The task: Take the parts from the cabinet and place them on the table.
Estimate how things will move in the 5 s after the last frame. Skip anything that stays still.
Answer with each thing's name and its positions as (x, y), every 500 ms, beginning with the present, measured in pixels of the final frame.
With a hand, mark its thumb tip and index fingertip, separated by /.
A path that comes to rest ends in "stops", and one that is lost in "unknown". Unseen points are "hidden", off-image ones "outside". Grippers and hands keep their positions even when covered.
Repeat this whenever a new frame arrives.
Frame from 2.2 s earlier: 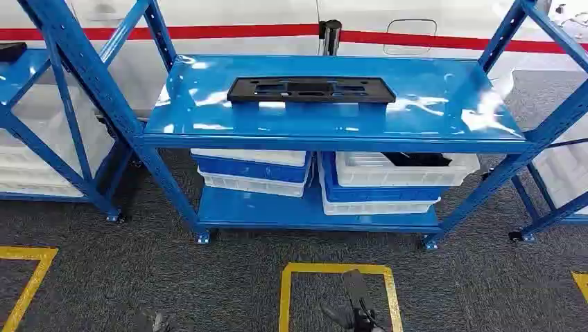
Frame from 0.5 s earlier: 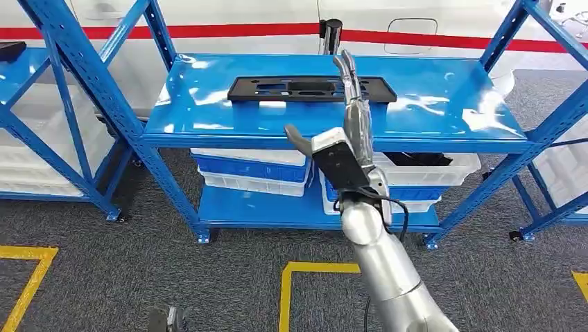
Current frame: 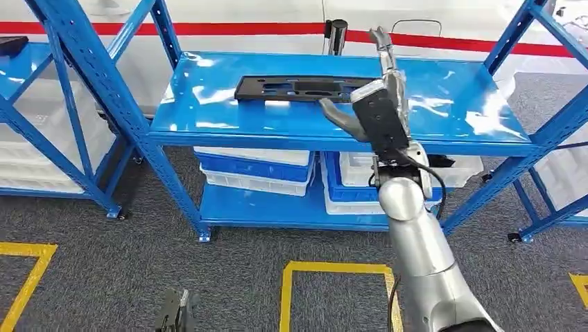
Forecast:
black license plate holder: (318, 90) (311, 101) (305, 113) (302, 136) (301, 154) (305, 158) (302, 161) (306, 164) (319, 165) (334, 165) (348, 164)
right robot hand: (322, 102)/(372, 32) (337, 102)/(388, 34) (351, 102)/(402, 35) (345, 105)/(395, 40) (341, 108)/(390, 45) (339, 112)/(387, 48) (322, 135)/(355, 79) (275, 187)/(253, 162) (290, 185)/(276, 157) (317, 184)/(310, 153) (350, 183)/(349, 150)
left robot hand: (193, 306)/(186, 291) (188, 303)/(180, 287) (184, 299)/(175, 284) (181, 296)/(173, 282) (179, 294)/(170, 279) (179, 302)/(171, 287) (182, 325)/(175, 310) outside outside outside outside

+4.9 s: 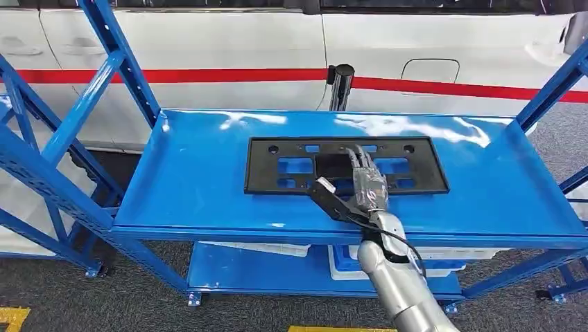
black license plate holder: (346, 166) (353, 159) (359, 153) (367, 135) (368, 108) (368, 95) (373, 84) (361, 80) (351, 81) (347, 86) (345, 92)
right robot hand: (348, 185)/(346, 149) (354, 178)/(355, 153) (360, 171)/(363, 157) (374, 163)/(379, 154) (387, 154)/(394, 143) (384, 145)/(395, 132) (381, 132)/(395, 116) (366, 123)/(380, 107) (357, 121)/(371, 105) (357, 128)/(370, 112) (360, 141)/(372, 123)

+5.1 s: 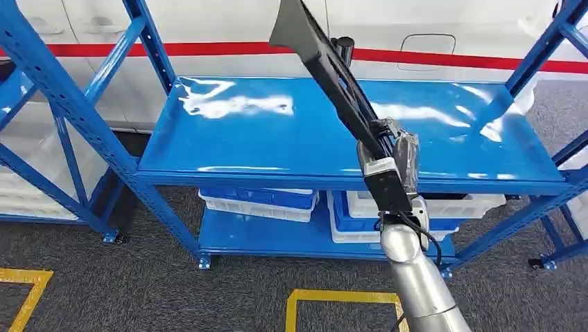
black license plate holder: (345, 94) (342, 91) (343, 103) (344, 115) (352, 124) (366, 131) (379, 138) (387, 143) (381, 140) stops
right robot hand: (361, 143)/(372, 126) (355, 143)/(367, 127) (357, 155)/(368, 139) (359, 167)/(370, 151) (366, 173)/(377, 159) (375, 176)/(387, 164) (384, 179)/(397, 169) (392, 179)/(404, 170) (387, 171)/(399, 162) (384, 167)/(397, 157) (383, 167)/(397, 156)

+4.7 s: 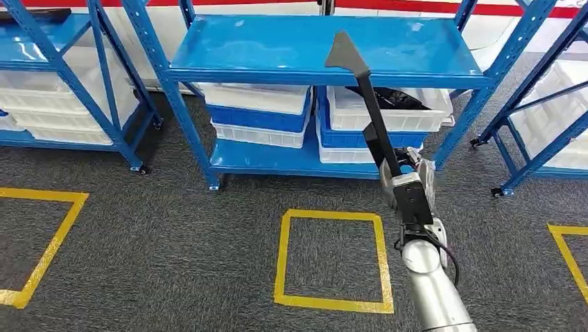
black license plate holder: (378, 136) (379, 137) (382, 138) (391, 151) (400, 164) (404, 169) (401, 164) (398, 158) (395, 150) (392, 141) (411, 140)
right robot hand: (383, 166)/(397, 156) (383, 167)/(397, 156) (386, 169)/(400, 160) (395, 180)/(409, 172) (404, 192)/(418, 184) (408, 197)/(423, 190) (406, 193)/(420, 185) (403, 189)/(418, 180) (402, 184)/(417, 174) (402, 180)/(416, 167) (413, 172)/(424, 161)

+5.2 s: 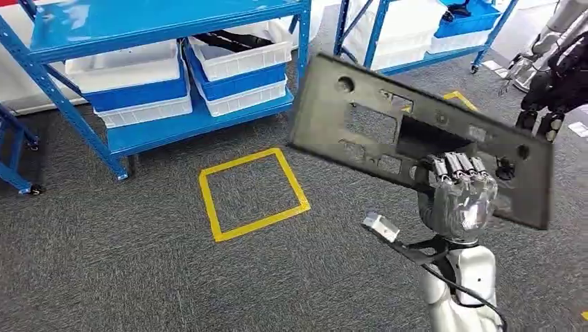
black license plate holder: (424, 141) (469, 139) (508, 147) (507, 157) (488, 152) (477, 134) (474, 127) (479, 130) (484, 131) (488, 132) (481, 129)
right robot hand: (420, 169)/(429, 159) (467, 178)/(469, 161) (497, 179)/(503, 164) (498, 188)/(506, 174) (479, 180)/(486, 164) (470, 160)/(476, 143) (463, 149)/(468, 133) (467, 150)/(474, 134) (473, 153)/(480, 137) (479, 154)/(486, 138) (474, 149)/(482, 134)

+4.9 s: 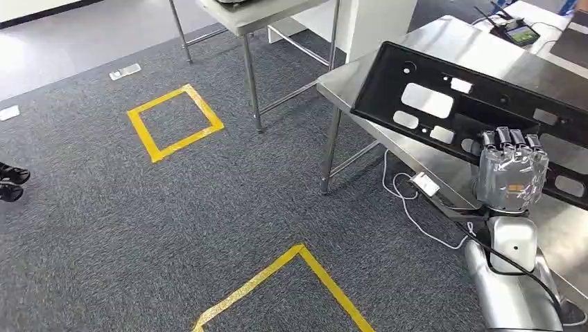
black license plate holder: (484, 128) (469, 131) (475, 148) (487, 157) (490, 162) (494, 170) (497, 170) (500, 164) (500, 160) (498, 160) (495, 159)
right robot hand: (477, 149)/(485, 133) (462, 153)/(472, 140) (469, 170)/(481, 160) (479, 179)/(493, 169) (483, 185)/(497, 175) (486, 192)/(500, 182) (489, 191)/(502, 181) (490, 186)/(503, 176) (490, 182)/(504, 173) stops

